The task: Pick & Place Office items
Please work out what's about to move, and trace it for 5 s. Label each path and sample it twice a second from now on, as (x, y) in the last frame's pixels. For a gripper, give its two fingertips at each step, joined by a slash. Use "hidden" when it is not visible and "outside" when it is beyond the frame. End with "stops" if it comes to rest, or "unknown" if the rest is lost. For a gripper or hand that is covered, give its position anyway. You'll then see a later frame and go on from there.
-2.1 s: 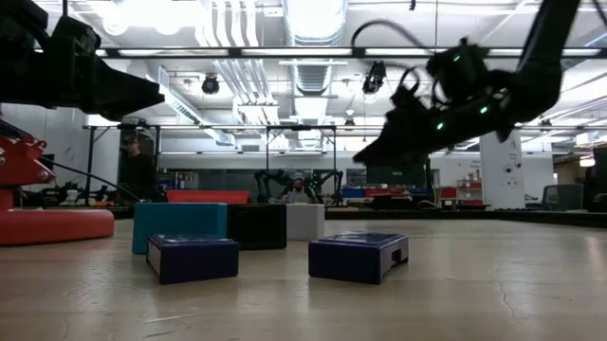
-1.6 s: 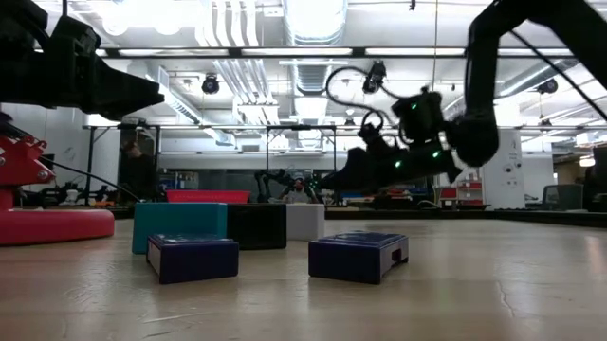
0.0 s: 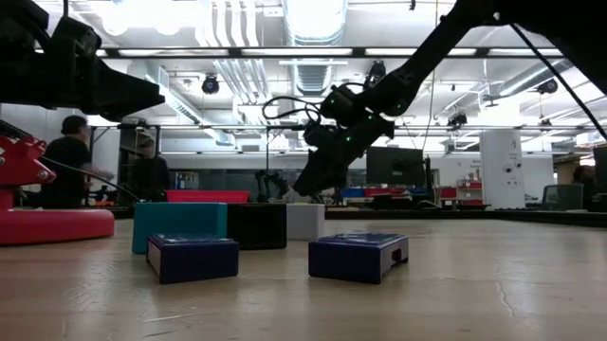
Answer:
robot's right gripper: (294, 187)/(298, 193) (290, 187)/(295, 194) (290, 181)/(298, 189) (298, 190)/(305, 198) (296, 151)/(294, 168) (297, 138)/(292, 153) (308, 124)/(306, 134) (366, 132)/(372, 136) (409, 120)/(415, 125) (412, 114)/(418, 120) (412, 114)/(418, 120)

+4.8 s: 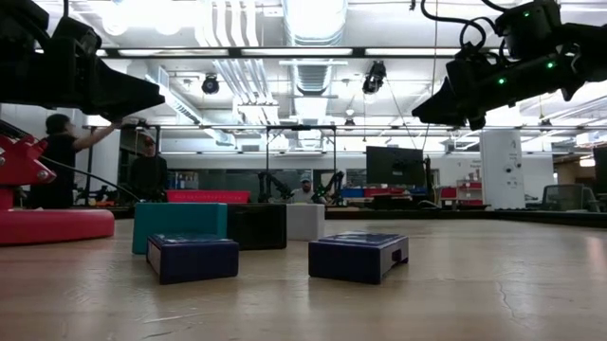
robot's left gripper: (166, 100)/(160, 92) (166, 100)/(161, 92) (170, 80)/(170, 75) (203, 77)/(212, 74) (252, 112)/(271, 108) (275, 154)/(295, 153) (279, 180)/(299, 176) (281, 189)/(300, 187) (285, 198)/(304, 196) (284, 199)/(303, 197) (296, 202)/(315, 197)

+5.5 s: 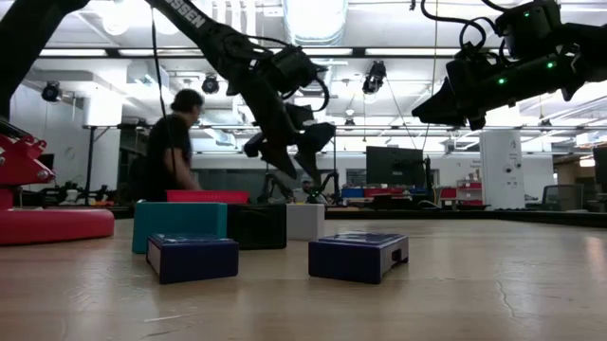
robot's left gripper: (294, 177)/(313, 177) (284, 197)/(302, 195) (285, 197)/(300, 196) (289, 198)/(296, 197) (291, 198)/(293, 198) (292, 200)/(293, 200) (304, 200)/(304, 200) (326, 195)/(326, 195) (340, 184)/(340, 184) (337, 187)/(338, 186) (323, 196)/(323, 196)

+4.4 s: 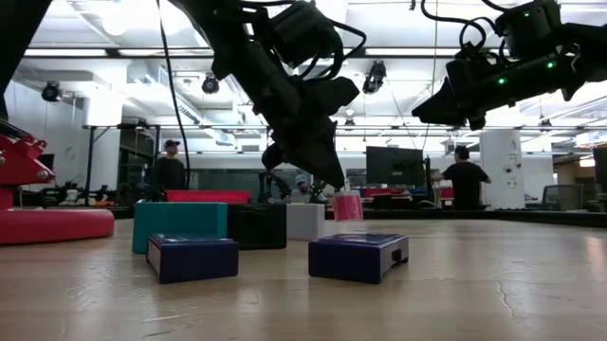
small pink container with clear tab: (347, 206) (336, 211) (326, 216) stops
red desk lamp: (40, 204) (40, 204) (40, 204) (40, 204) (39, 203) (36, 201) (32, 199) (21, 204) stops
robot's left gripper: (340, 185)/(341, 184) (327, 194)/(327, 194) (320, 198)/(320, 197) (319, 199)/(323, 197) (318, 199)/(327, 195) (335, 155)/(343, 150) (325, 71)/(331, 65) (284, 95)/(288, 90) (258, 116)/(261, 110) (234, 123)/(235, 116) (199, 112)/(199, 105)

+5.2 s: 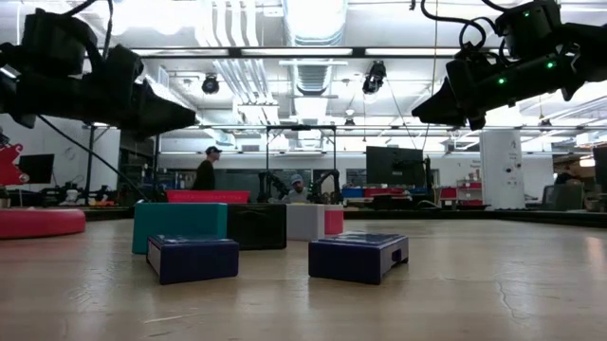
small pink container with clear tab: (329, 220) (329, 220) (329, 220) (329, 220) (329, 220) (329, 220) (329, 220) (328, 220) (326, 219) (324, 218) (327, 199)
robot's left gripper: (195, 121)/(196, 115) (187, 93)/(188, 87) (187, 95)/(188, 89) stops
robot's right gripper: (412, 114)/(418, 120) (412, 114)/(418, 120) (412, 114)/(418, 120) (405, 99)/(405, 109) (387, 108)/(384, 120) (373, 171)/(371, 179) (346, 195)/(342, 197) (332, 205)/(331, 207) (326, 208)/(325, 210) (324, 212)/(323, 213) (320, 197)/(319, 197)

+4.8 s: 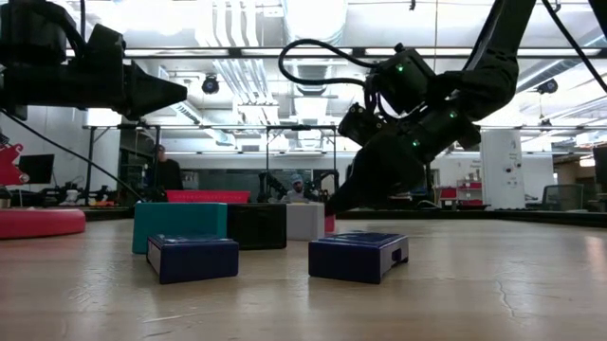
small pink container with clear tab: (323, 218) (333, 170) (428, 138) (524, 105) hidden hidden hidden hidden hidden hidden hidden
robot's right gripper: (324, 212)/(323, 213) (336, 166)/(336, 166) (415, 118)/(415, 124) (505, 113)/(508, 124) outside outside outside outside outside (511, 61)/(518, 67) (438, 84)/(449, 83)

